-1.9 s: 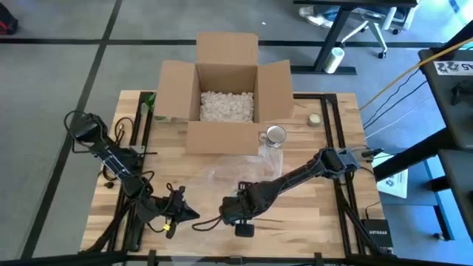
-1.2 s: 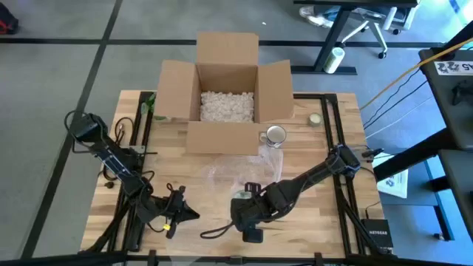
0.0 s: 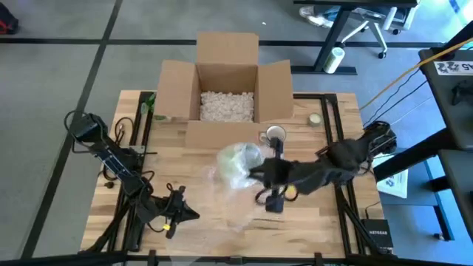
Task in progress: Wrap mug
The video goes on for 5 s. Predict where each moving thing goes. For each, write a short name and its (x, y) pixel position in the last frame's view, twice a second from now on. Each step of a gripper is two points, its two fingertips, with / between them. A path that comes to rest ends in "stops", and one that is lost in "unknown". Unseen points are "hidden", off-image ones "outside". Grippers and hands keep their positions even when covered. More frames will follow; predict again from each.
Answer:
bubble-wrapped green item: (240, 166) (235, 133) (230, 100) (225, 86) (220, 86) (220, 93) (216, 99) (213, 105) (212, 107) stops
left gripper: (200, 216)/(199, 217) (200, 215)/(199, 216) (200, 214)/(199, 215) (205, 208)/(204, 209) (212, 199)/(212, 201) (214, 199)/(214, 201) (214, 200)/(214, 201) (214, 200)/(214, 202) (214, 200)/(213, 202) (214, 200)/(213, 202) (211, 205)/(210, 206)
right gripper: (248, 177)/(249, 169) (241, 143)/(243, 136) (234, 109)/(236, 103) (226, 93)/(228, 88) (219, 91)/(220, 86) (219, 96)/(217, 89) (219, 100)/(215, 91) (219, 105)/(213, 92) (222, 97)/(218, 89) (246, 108)/(243, 100) (260, 146)/(259, 136)

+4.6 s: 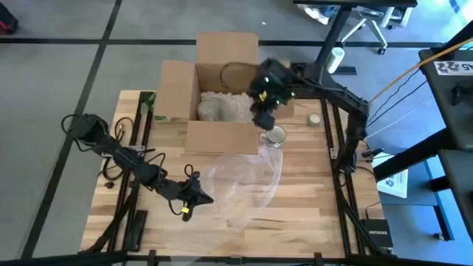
white mug: (275, 136) (275, 136) (275, 136) (275, 136) (275, 136) (275, 136) (275, 136) (275, 136) (277, 135) (281, 136) (267, 153)
left gripper: (214, 200)/(213, 202) (210, 206)/(210, 207) (209, 209)/(209, 211) (208, 212)/(207, 213) (213, 204)/(212, 205) (217, 196)/(216, 197) stops
right gripper: (252, 111)/(249, 103) (263, 155)/(262, 145) (260, 201)/(260, 191) (266, 199)/(268, 192) (289, 170)/(288, 164) (287, 151)/(288, 147) (278, 151)/(279, 143) (272, 146)/(274, 136) (272, 142)/(273, 136) (275, 142)/(277, 137) (266, 157)/(266, 151)

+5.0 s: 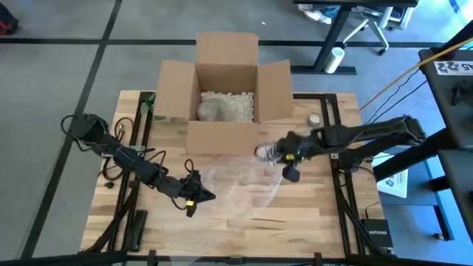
white mug: (267, 153) (256, 176) (251, 175) (254, 173) hidden hidden (245, 193) (244, 194) (242, 197) stops
clear bubble wrap sheet: (232, 194) (232, 194) (232, 194) (233, 192) (239, 190) (245, 192) (250, 196) stops
left gripper: (216, 196)/(215, 197) (208, 203)/(207, 205) (208, 205)/(207, 208) (209, 194)/(208, 197) (215, 183)/(214, 185) (214, 188)/(213, 189) (211, 196)/(210, 198) (205, 202)/(204, 203) (197, 205)/(197, 207) (196, 208)/(195, 210) (195, 209)/(194, 211)
right gripper: (266, 157)/(266, 151) (251, 183)/(251, 178) (245, 180)/(245, 175) (250, 180)/(250, 175) (261, 190)/(261, 185) (255, 195)/(255, 191) (246, 199)/(246, 195) (241, 202)/(241, 197) (239, 202)/(239, 198) stops

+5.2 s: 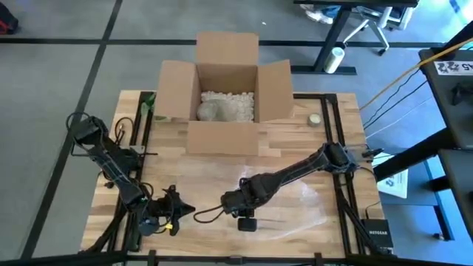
left gripper: (195, 209)/(194, 211) (195, 209)/(194, 211) (193, 212)/(192, 213) (195, 209)/(194, 211) (200, 199)/(200, 201) (206, 189)/(205, 191) (206, 179)/(205, 181) (200, 174)/(199, 176) (199, 177)/(198, 179) (198, 182)/(197, 183) (196, 185)/(196, 187)
right gripper: (238, 206)/(238, 196) (241, 209)/(241, 197) (260, 215)/(262, 205) (289, 211)/(290, 206) (296, 201)/(298, 195) (304, 190)/(305, 184) (308, 185)/(309, 180) (308, 192)/(308, 189) (298, 198)/(298, 195) (281, 193)/(281, 190) (277, 187)/(275, 183)

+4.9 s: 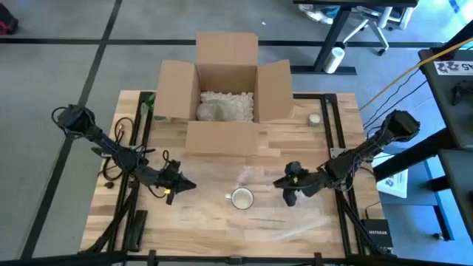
right gripper: (274, 187)/(273, 183) (286, 189)/(285, 183) (294, 192)/(293, 186) (280, 199)/(279, 197) (269, 196)/(268, 193) (276, 189)/(274, 182) (290, 188)/(288, 180) (304, 190)/(302, 181) (309, 197)/(307, 188) (304, 203)/(303, 199) (282, 199)/(282, 197)

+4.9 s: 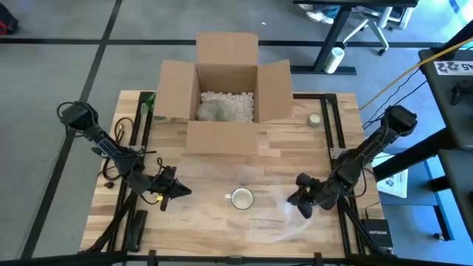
clear bubble wrap sheet: (247, 199) (235, 198) (225, 198) (225, 198) (225, 198) (225, 198) (225, 198) (225, 198) (225, 198) (225, 198) (221, 198)
left gripper: (191, 191)/(191, 193) (191, 191)/(191, 193) (191, 192)/(191, 194) (190, 194)/(190, 195) (190, 192)/(190, 194) (190, 191)/(190, 193) (190, 189)/(190, 192) (191, 184)/(191, 189) (192, 180)/(192, 188) (201, 190)/(199, 199) (207, 205)/(206, 207)
right gripper: (287, 201)/(287, 199) (264, 193)/(264, 191) (232, 199)/(231, 197) (237, 199)/(237, 197) (239, 198)/(238, 195) (237, 200)/(235, 193) (235, 202)/(234, 192) (234, 202)/(234, 192) (234, 202)/(234, 191) (234, 202)/(234, 191) (228, 197)/(228, 189)

